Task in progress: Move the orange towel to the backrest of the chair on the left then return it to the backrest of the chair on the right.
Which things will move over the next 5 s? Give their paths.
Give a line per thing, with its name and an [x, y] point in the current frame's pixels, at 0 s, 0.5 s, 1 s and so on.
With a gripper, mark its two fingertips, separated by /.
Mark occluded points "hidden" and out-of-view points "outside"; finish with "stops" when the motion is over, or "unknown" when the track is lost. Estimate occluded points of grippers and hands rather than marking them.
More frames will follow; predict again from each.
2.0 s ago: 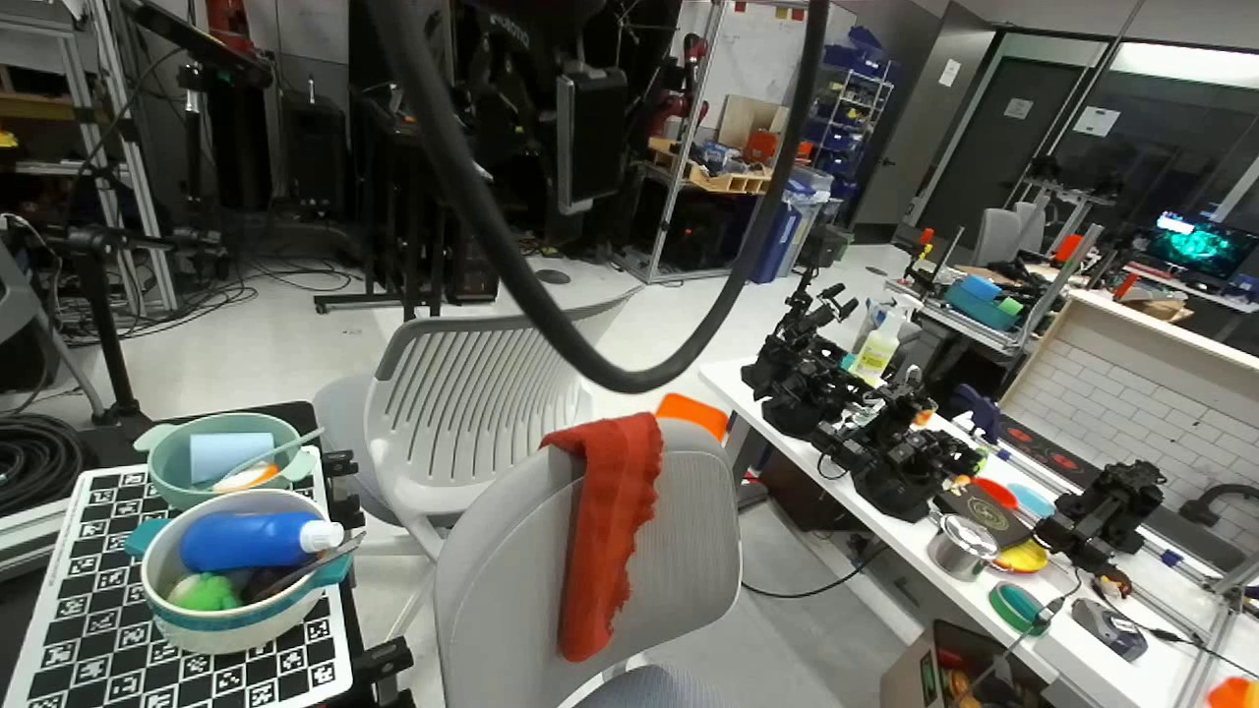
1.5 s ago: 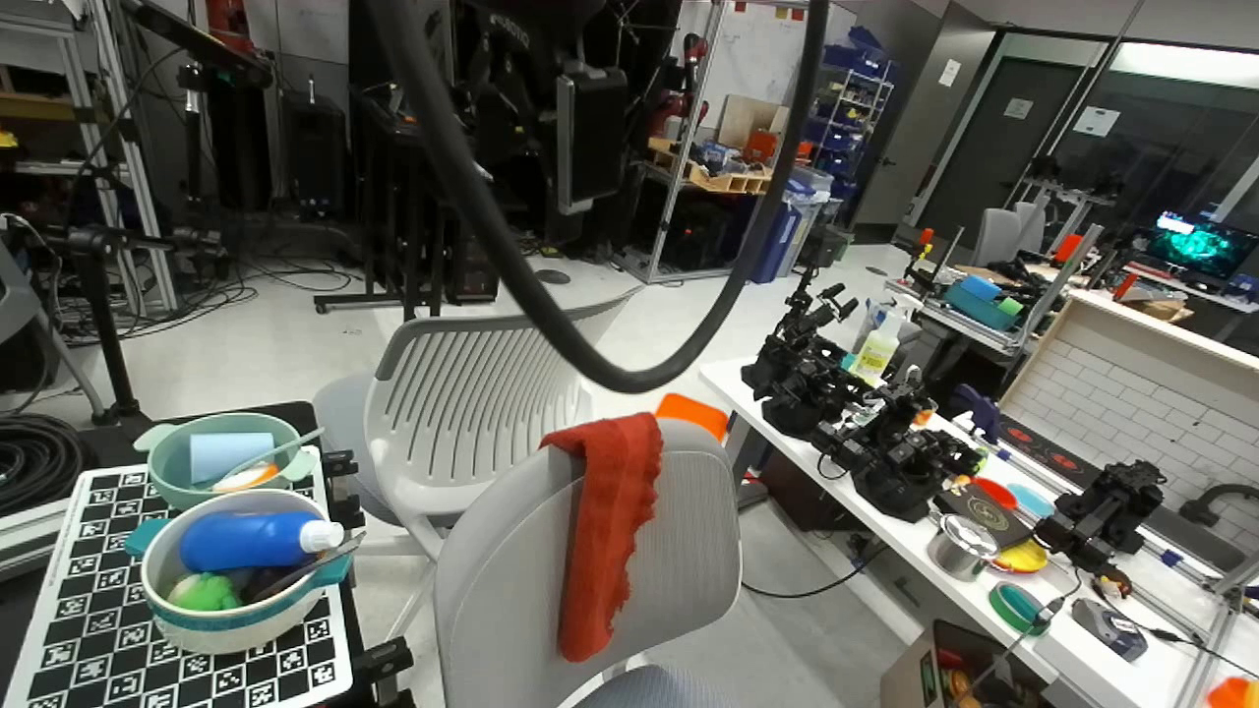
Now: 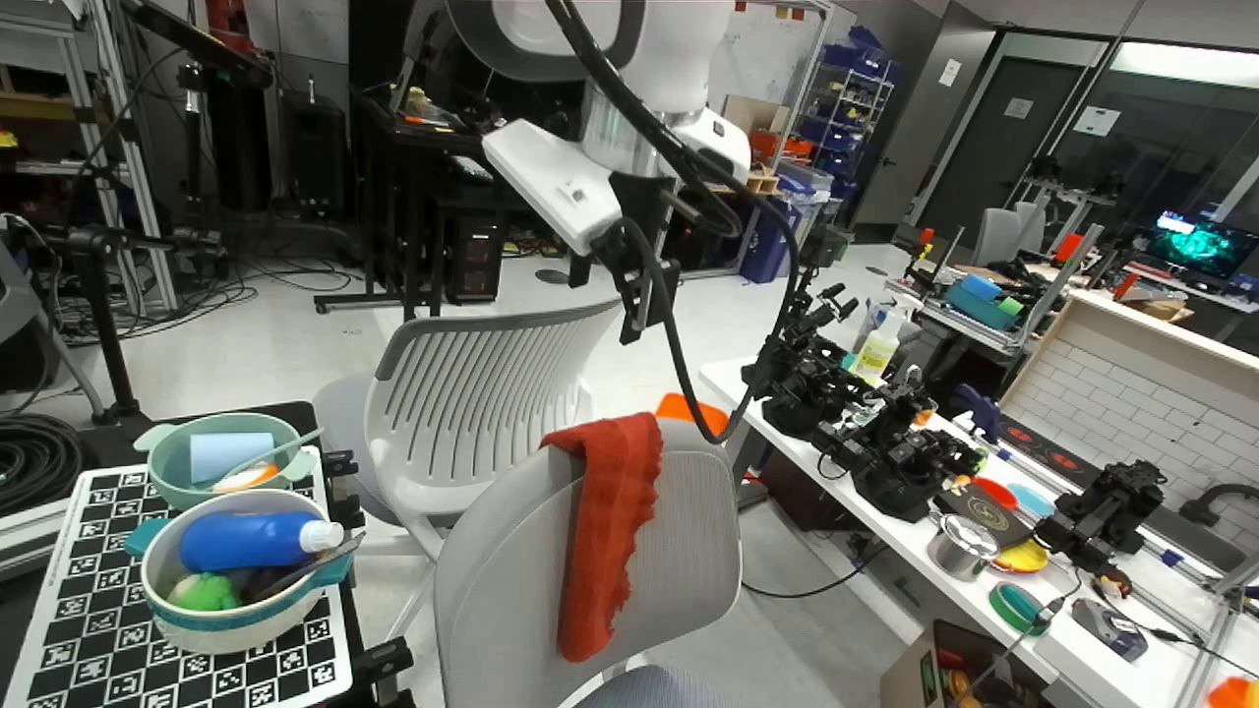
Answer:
orange towel: [604, 515] [604, 515] [604, 515] [605, 516] [606, 517] [606, 516] [619, 486] [670, 359] [660, 280] [649, 208] [614, 233]
gripper: [627, 342]/[580, 291] [637, 413]/[596, 364] [595, 438]/[557, 390] [587, 453]/[550, 406] [580, 452]/[555, 419] [573, 446]/[569, 441] [601, 417]/[597, 413] [676, 276]/[671, 273] [698, 147]/[693, 146] [657, 129]/[652, 127] [609, 154]/[606, 152]

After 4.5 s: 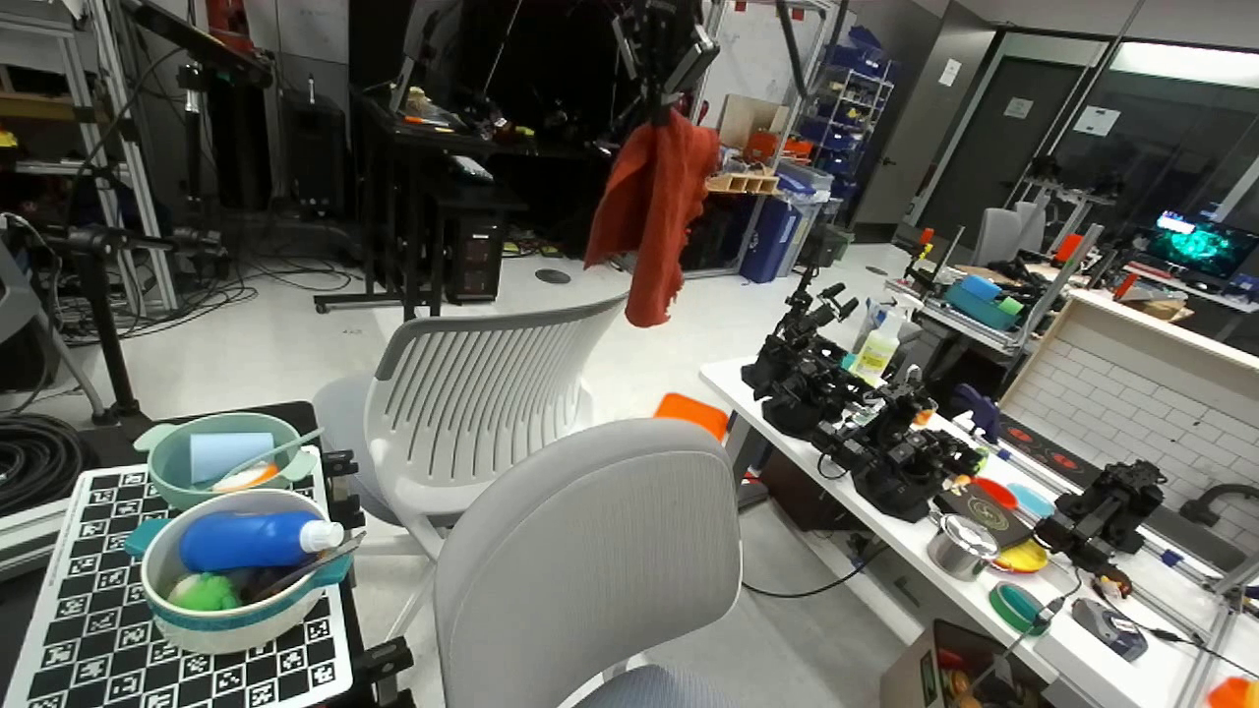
orange towel: [651, 207] [619, 231] [555, 266] [544, 297] [559, 321] [558, 327] [550, 328] [557, 350] [561, 356] stops
gripper: [660, 126]/[656, 124] [614, 153]/[611, 151] [535, 189]/[532, 187] [530, 222]/[528, 220] [558, 266]/[555, 263] [546, 258]/[543, 255] [535, 257]/[532, 254] [542, 268]/[534, 261] [555, 262]/[529, 239] [567, 267]/[534, 238] [564, 301]/[532, 271]

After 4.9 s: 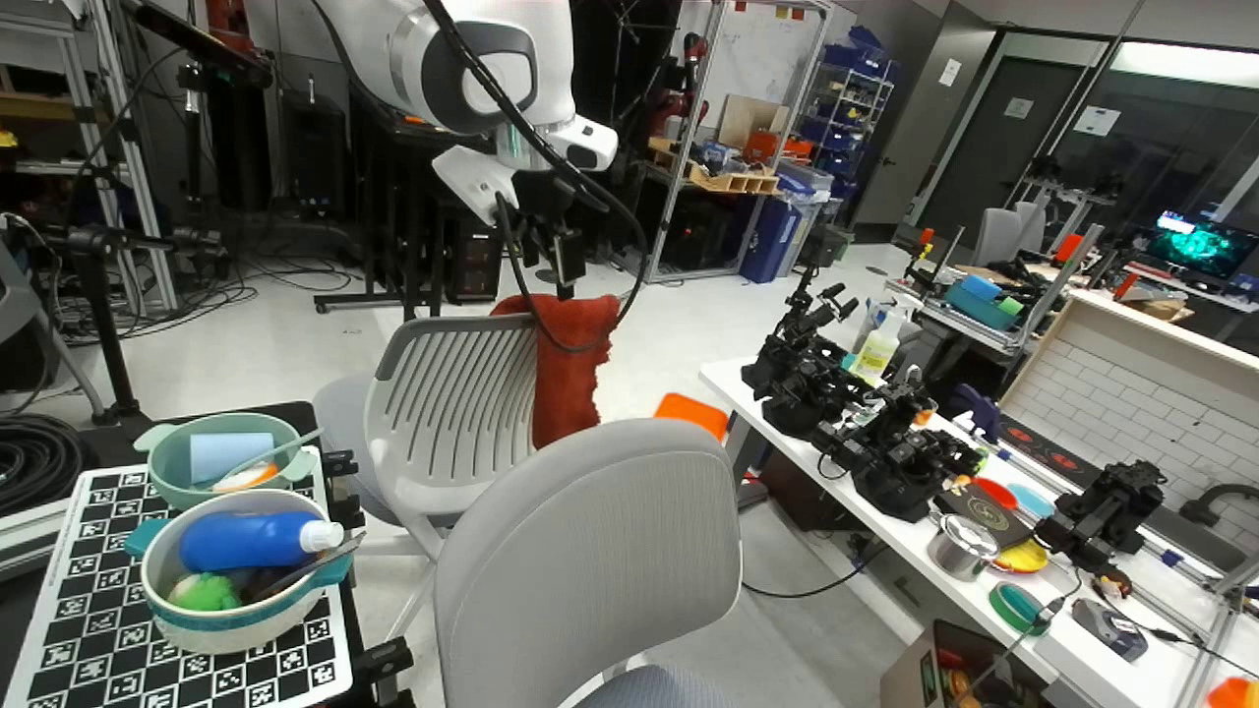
orange towel: [565, 362] [565, 362] [565, 360] [572, 342] [582, 328] [606, 340] [630, 352] [642, 364] [605, 374] [578, 390] [588, 433]
gripper: [565, 296]/[533, 266] [562, 307]/[533, 279] [555, 307]/[544, 297] [551, 306]/[549, 304] [589, 249]/[587, 247] [691, 188]/[688, 185] [723, 219]/[719, 216] [652, 281]/[649, 278] [598, 293]/[595, 290] [588, 299]/[585, 296] [586, 318]/[583, 315]

